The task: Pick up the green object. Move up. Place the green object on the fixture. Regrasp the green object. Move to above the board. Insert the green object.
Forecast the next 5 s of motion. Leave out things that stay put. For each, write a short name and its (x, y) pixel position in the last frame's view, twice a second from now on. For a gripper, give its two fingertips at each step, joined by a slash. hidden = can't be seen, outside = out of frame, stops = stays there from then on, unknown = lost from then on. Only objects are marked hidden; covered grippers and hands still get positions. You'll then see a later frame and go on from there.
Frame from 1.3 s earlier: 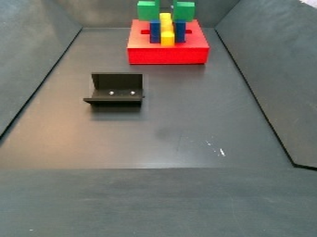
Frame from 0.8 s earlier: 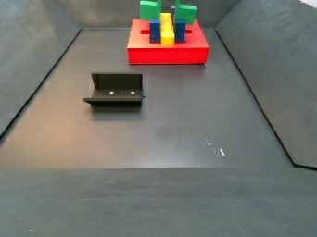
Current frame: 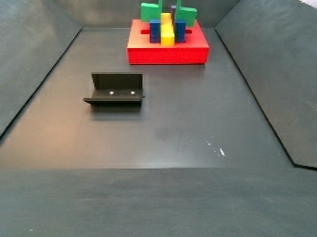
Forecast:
green arch-shaped block: (169, 8) (170, 10) (169, 9) (170, 9) (170, 9) (167, 10) (168, 11) (169, 14) (169, 16) stops
gripper: outside outside outside outside outside outside outside (162, 1)/(175, 2) (162, 4)/(174, 5) stops

